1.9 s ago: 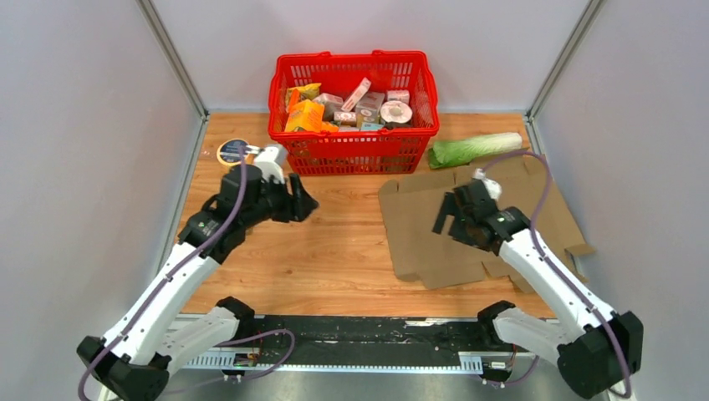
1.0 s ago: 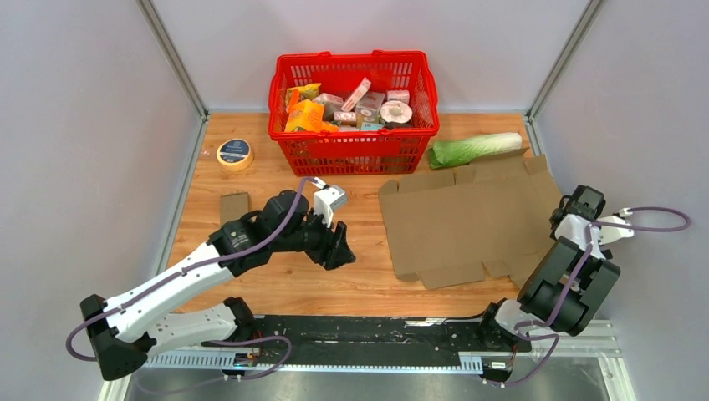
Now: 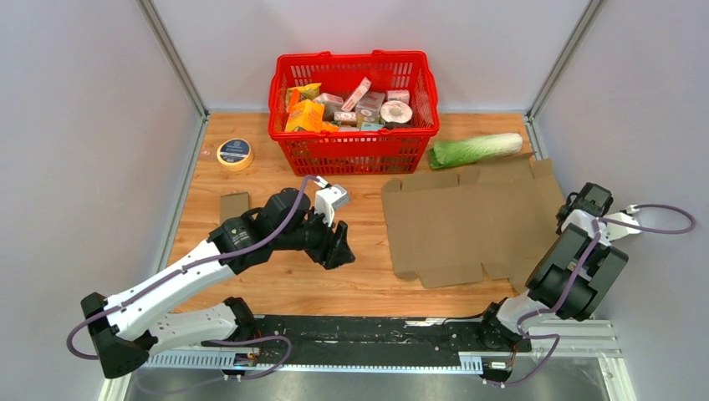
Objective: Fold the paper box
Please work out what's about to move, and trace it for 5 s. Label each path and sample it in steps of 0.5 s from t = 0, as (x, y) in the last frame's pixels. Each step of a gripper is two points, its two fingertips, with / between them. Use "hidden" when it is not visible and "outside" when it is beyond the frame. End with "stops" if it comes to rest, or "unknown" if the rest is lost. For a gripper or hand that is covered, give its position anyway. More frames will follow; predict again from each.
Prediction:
brown cardboard box blank: (481, 224) (509, 191) (485, 159) (430, 171) (392, 204) (348, 225) (350, 230) (340, 230) (338, 237) (340, 230) (342, 222)
green napa cabbage: (475, 151) (474, 130) hidden hidden hidden (473, 128) stops
robot's left gripper: (342, 245)/(355, 258) (329, 210)/(346, 221) (307, 175)/(329, 188) (260, 136)/(288, 149) (291, 145)/(292, 145) (286, 180)/(286, 180) (294, 177)/(294, 177) (296, 181)/(298, 182) (272, 147)/(276, 149) (334, 146)/(334, 146) (345, 150)/(345, 150)
robot's right gripper: (578, 245)/(578, 245) (610, 179)/(610, 179) (572, 118)/(572, 118) (538, 132)/(538, 132) (510, 115)/(510, 115) (393, 152)/(420, 140) (363, 167)/(380, 129) (355, 154)/(355, 154) (361, 165)/(361, 165) stops

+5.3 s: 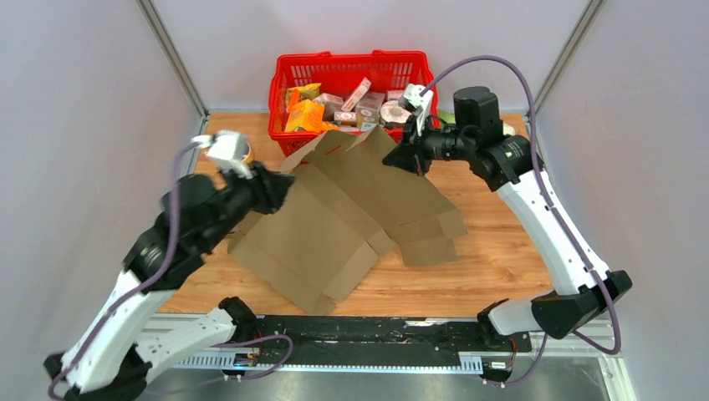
brown cardboard box blank: (343, 217) (344, 217) (352, 218) (360, 220) (368, 231) (363, 241) (362, 245) (361, 249) stops
robot's left gripper: (284, 172)/(296, 175) (284, 173)/(284, 173) (300, 186)/(300, 186) (295, 191)/(301, 189) (290, 170)/(307, 175) (304, 164)/(324, 169) (312, 166)/(313, 167) (305, 186)/(305, 186) (304, 185)/(304, 185) (306, 190)/(306, 190) (308, 191)/(308, 191)
robot's right gripper: (384, 160)/(384, 160) (385, 161)/(385, 161) (383, 160)/(383, 160) (388, 158)/(388, 158) (369, 166)/(369, 166) (356, 171)/(356, 171) (349, 174)/(349, 174) (351, 179)/(378, 158) (352, 182)/(378, 206) (366, 171)/(376, 199) (364, 176)/(368, 190)

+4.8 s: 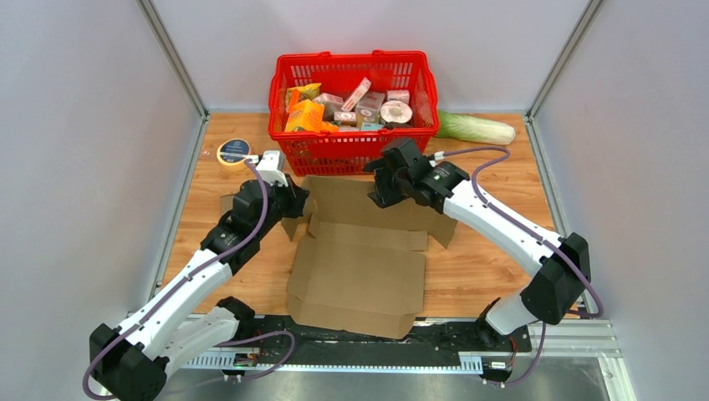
brown cardboard box blank: (363, 253) (366, 251) (373, 256) (379, 256) (391, 259) (395, 256) (395, 256) (396, 256) stops
robot's left gripper: (308, 191)/(308, 191) (310, 192)/(310, 192) (293, 212)/(303, 213) (321, 258)/(321, 258) (326, 264)/(326, 264) (326, 258)/(326, 258) (325, 256)/(325, 256) (305, 234)/(323, 236) (319, 215)/(319, 215) (329, 214)/(329, 214) (336, 215)/(336, 215)
robot's right gripper: (364, 170)/(370, 192) (364, 182)/(365, 187) (363, 188)/(364, 189) (370, 185)/(370, 186) (387, 180)/(387, 181) (398, 186)/(398, 186) stops

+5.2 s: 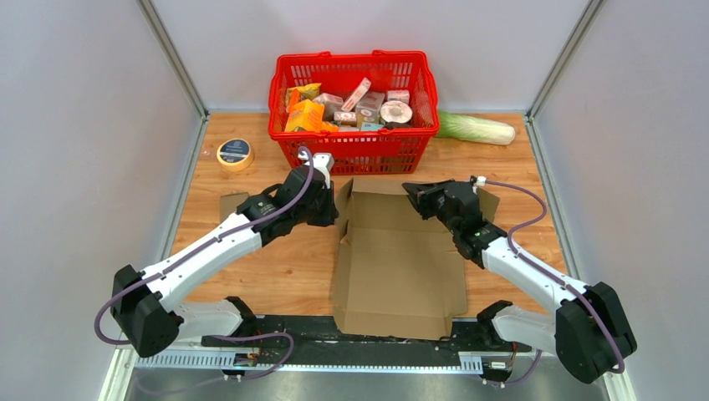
robot's left gripper: (337, 212)/(337, 212) (317, 228)/(334, 230) (334, 252)/(334, 252) (336, 256)/(336, 256) (334, 253)/(334, 253) (334, 251)/(334, 251) (329, 250)/(329, 250) (317, 244)/(321, 244) (323, 208)/(328, 208) (350, 216)/(353, 217) (339, 218)/(347, 221)

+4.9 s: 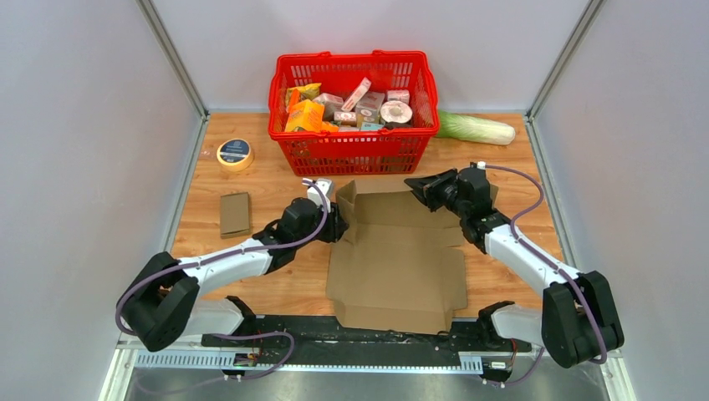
brown cardboard box blank: (399, 255) (398, 255) (397, 256) (397, 256) (398, 255) (398, 255) (397, 248) (396, 238) (395, 231) (394, 227) (398, 224)
robot's left gripper: (340, 221)/(348, 223) (338, 209)/(346, 214) (292, 204)/(303, 204) (333, 205)/(339, 207) (341, 214)/(350, 220) (343, 212)/(352, 219) (344, 208)/(353, 211) (328, 210)/(342, 212) (327, 204)/(341, 209) (331, 194)/(343, 199) (338, 199)/(348, 205)
robot's right gripper: (405, 181)/(405, 182) (403, 183)/(403, 183) (401, 183)/(401, 183) (400, 183)/(400, 183) (400, 183)/(400, 183) (400, 182)/(400, 183) (395, 184)/(395, 184) (393, 185)/(393, 185) (391, 176)/(391, 176) (387, 167)/(387, 167) (388, 162)/(388, 163)

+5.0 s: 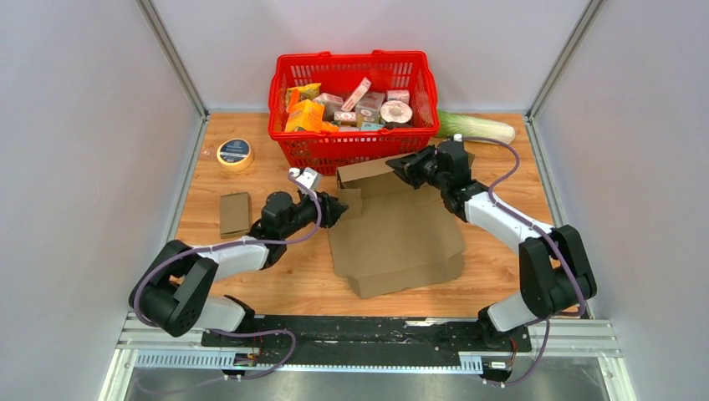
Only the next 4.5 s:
brown cardboard box blank: (398, 224) (398, 224) (396, 227) (392, 233) (375, 236) (361, 246) stops
robot's left gripper: (338, 199)/(348, 205) (335, 193)/(349, 199) (337, 185)/(346, 187) (335, 179)/(335, 179) (312, 195)/(312, 195) (303, 205)/(303, 205) stops
robot's right gripper: (388, 162)/(388, 163) (387, 164)/(387, 164) (387, 164)/(387, 164) (386, 163)/(386, 163) (378, 181)/(392, 201) (386, 170)/(412, 174) (384, 181)/(391, 185) (416, 209)/(427, 211) (420, 215)/(420, 215) (418, 210)/(418, 210)

